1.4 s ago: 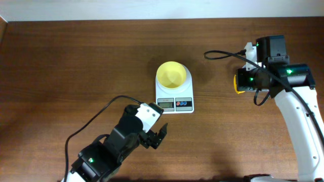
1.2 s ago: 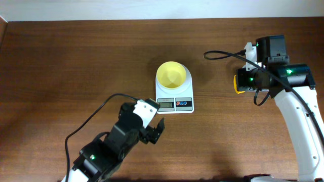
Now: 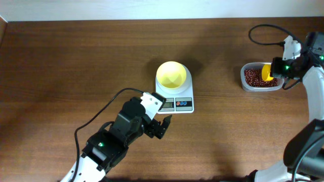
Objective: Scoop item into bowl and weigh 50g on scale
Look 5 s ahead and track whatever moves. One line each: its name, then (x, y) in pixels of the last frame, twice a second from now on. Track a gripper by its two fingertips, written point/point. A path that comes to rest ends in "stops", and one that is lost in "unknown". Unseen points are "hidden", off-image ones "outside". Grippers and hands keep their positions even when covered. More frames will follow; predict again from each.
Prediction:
yellow measuring scoop: (270, 72) (269, 75) (268, 79) (271, 76) (259, 66) (221, 62) (206, 63) (191, 64) (179, 65) (178, 64) (179, 60)
robot's right gripper: (273, 68)/(273, 68) (261, 78)/(261, 78) (269, 80)/(269, 80) (278, 76)/(278, 76) (274, 67)/(274, 67) (224, 65)/(224, 65) (195, 63)/(195, 63) (189, 63)/(189, 63) (185, 65)/(185, 65) stops

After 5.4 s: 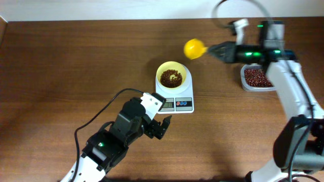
yellow measuring scoop: (199, 50) (265, 64) (263, 75) (260, 79) (263, 78) (266, 69) (260, 62) (218, 62) (186, 66) (180, 65) (179, 62)
robot's right gripper: (210, 50)/(210, 50) (269, 66)/(270, 66) (266, 75)/(266, 75) (258, 82)/(258, 82) (264, 81)/(264, 81) (274, 78)/(274, 78) (272, 69)/(272, 69) (222, 68)/(222, 68) (190, 70)/(190, 70) (185, 70)/(185, 70) (185, 64)/(185, 64)

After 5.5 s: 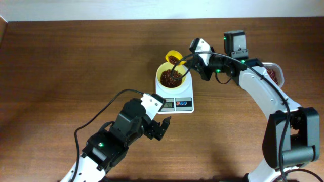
yellow measuring scoop: (179, 60) (179, 60) (179, 61) (180, 61) (181, 63) (183, 66) stops
robot's right gripper: (186, 63)/(186, 63) (186, 63)/(186, 63) (185, 65)/(185, 65) (184, 65)/(184, 65) (188, 67)/(188, 67) stops

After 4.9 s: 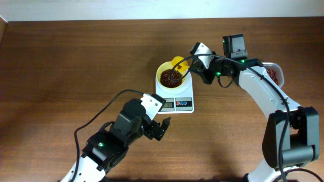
yellow measuring scoop: (184, 65) (184, 65) (184, 66) (184, 63) (182, 63) (181, 64) (195, 58) (222, 52) (263, 69) (271, 73) (271, 75)
robot's right gripper: (190, 69)/(190, 68) (190, 69)/(190, 69) (190, 69)/(190, 69) (190, 68)/(190, 68) (188, 68)/(188, 68) (188, 68)/(188, 68) (182, 70)/(182, 70) (237, 55)/(237, 55) (272, 74)/(272, 74) (274, 74)/(274, 74) (271, 76)/(272, 76)

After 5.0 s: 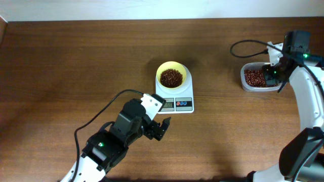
yellow measuring scoop: (271, 75) (260, 77) (260, 81) (257, 82) stops
robot's left gripper: (147, 103)/(169, 118) (147, 103)/(169, 118) (147, 103)/(169, 118) (147, 103)/(169, 118) (147, 103)/(169, 118) (147, 103)/(169, 118) (147, 103)/(169, 118) (156, 108)/(181, 111) (155, 112)/(179, 111) (151, 103)/(177, 106) (105, 89)/(133, 91)
robot's right gripper: (271, 76)/(272, 76) (262, 73)/(262, 74) (262, 68)/(267, 76) (264, 66)/(283, 85) (279, 76)/(309, 79) stops

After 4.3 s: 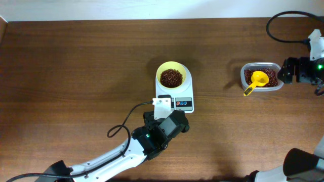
robot's left gripper: (155, 112)/(179, 111) (124, 88)/(151, 92) (96, 100)/(124, 102) (94, 110)/(121, 112) stops
robot's right gripper: (279, 76)/(309, 79) (279, 76)/(309, 79) (279, 76)/(310, 79) (279, 76)/(310, 79) (279, 76)/(310, 79) (276, 51)/(306, 50) (235, 80)/(263, 72) (238, 107)/(267, 105) (243, 108)/(271, 110) stops

